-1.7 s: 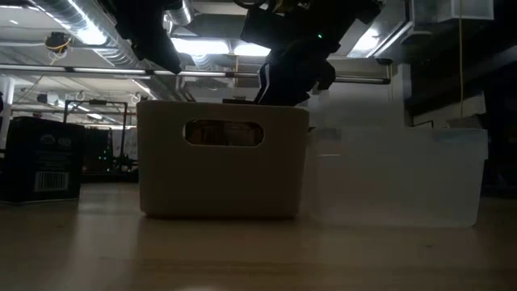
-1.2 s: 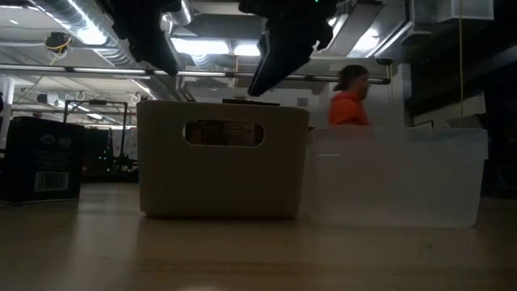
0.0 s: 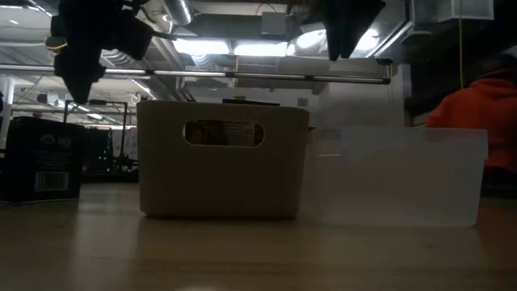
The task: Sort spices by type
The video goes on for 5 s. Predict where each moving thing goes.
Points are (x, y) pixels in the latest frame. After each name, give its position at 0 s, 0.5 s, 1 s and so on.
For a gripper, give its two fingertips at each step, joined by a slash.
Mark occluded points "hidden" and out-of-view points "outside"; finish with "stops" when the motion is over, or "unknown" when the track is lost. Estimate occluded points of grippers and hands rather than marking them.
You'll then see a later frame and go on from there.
black spice box with barcode: (42, 159) (42, 159) (42, 159) (42, 159) (38, 158) (62, 114) (147, 54) (288, 33) (335, 79) (331, 139) (321, 161)
robot's left gripper: (84, 104)/(89, 83) (60, 106)/(64, 85) (56, 125)/(61, 109) (52, 152)/(55, 146) (51, 159)/(51, 156) (67, 128)/(64, 123) (157, 30)/(158, 15) (281, 33)/(284, 17) (340, 77)/(343, 67) (327, 125)/(329, 121) (319, 147)/(320, 145)
robot's right gripper: (344, 55)/(334, 57) (371, 44)/(365, 45) (395, 66)/(389, 67) (411, 98)/(405, 96) (423, 123)/(417, 118) (419, 125)/(413, 120) (416, 125)/(410, 122) (428, 121)/(419, 119) (425, 84)/(419, 86) (421, 75)/(416, 78) (418, 73)/(414, 77)

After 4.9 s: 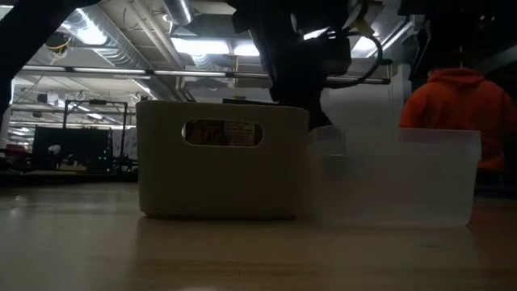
robot's left gripper: (319, 146)/(320, 144) (321, 150)/(322, 147) (328, 141)/(330, 137) (313, 78)/(313, 67) (255, 16)/outside (207, 28)/(198, 12) (191, 56)/(181, 43) (155, 47)/(142, 29) (147, 55)/(135, 34) (147, 63)/(135, 43) (143, 59)/(128, 39)
robot's right gripper: (418, 73)/(414, 77) (418, 73)/(413, 77) (419, 73)/(414, 77) (421, 64)/(420, 75) (424, 47)/(427, 67) (439, 27)/(446, 68) (481, 23)/(491, 71) outside outside outside outside

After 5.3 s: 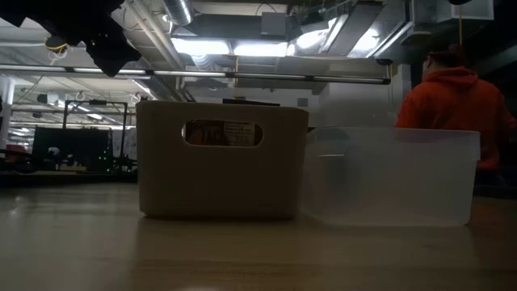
black spice box with barcode: hidden hidden hidden hidden hidden hidden hidden hidden hidden (506, 99) (374, 44)
robot's right gripper: outside outside outside outside outside outside outside outside outside outside (360, 30)/(365, 40)

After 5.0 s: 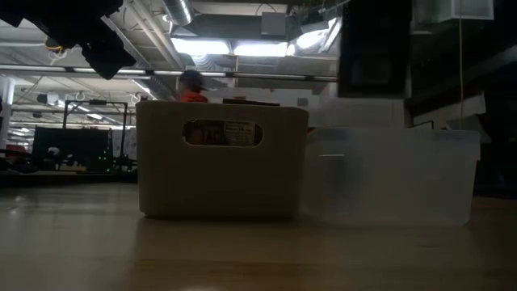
black spice box with barcode: (374, 44) (340, 103) (348, 145) (349, 162) (349, 168) stops
robot's left gripper: (133, 62)/(115, 40) (133, 62)/(115, 41) (133, 62)/(115, 41) (133, 62)/(115, 41) (133, 62)/(115, 41) (133, 62)/(115, 41) (133, 62)/(115, 41) (132, 63)/(116, 39) (109, 42)/(81, 9) (52, 50)/(3, 0) outside
robot's right gripper: (360, 30)/(365, 40) (320, 84)/(323, 86) (331, 138)/(332, 136) (331, 144)/(332, 141) (340, 146)/(341, 144) (349, 145)/(349, 142) (347, 91)/(347, 94) (335, 42)/(337, 52) (348, 20)/(343, 30) (360, 7)/(352, 19) (368, 3)/(356, 16)

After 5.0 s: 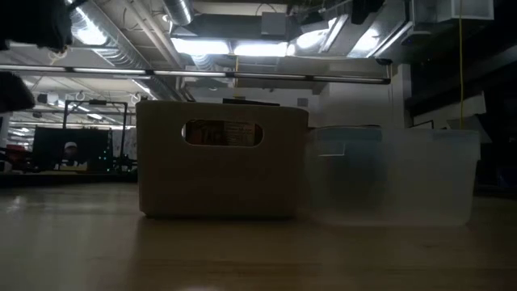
red seasoning packet: hidden hidden hidden hidden hidden hidden (178, 11) (200, 34) (240, 75) (262, 106) (255, 119)
robot's left gripper: outside outside outside outside outside outside outside (239, 12)/(239, 12) (264, 69)/(264, 69) (269, 96)/(269, 96) (262, 119)/(263, 119)
robot's right gripper: (368, 3)/(356, 16) (368, 3)/(356, 16) (368, 2)/(356, 16) outside/(363, 16) outside/(363, 16) outside/(366, 16) outside/(368, 16) outside/(369, 6) stops

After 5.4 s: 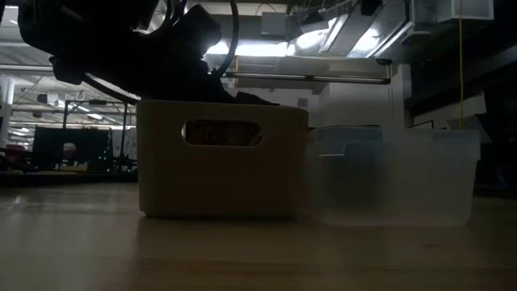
red seasoning packet: (249, 129) (252, 127) (252, 132) (240, 155) (238, 158) (236, 161) stops
robot's left gripper: (261, 123)/(262, 123) (262, 121)/(262, 121) (266, 115)/(267, 116) (266, 98)/(269, 99) (198, 28)/(188, 14) outside outside outside outside outside outside
robot's right gripper: outside/(367, 6) outside/(367, 6) outside/(367, 6) outside/(368, 6) outside/(362, 3) outside outside outside outside outside outside

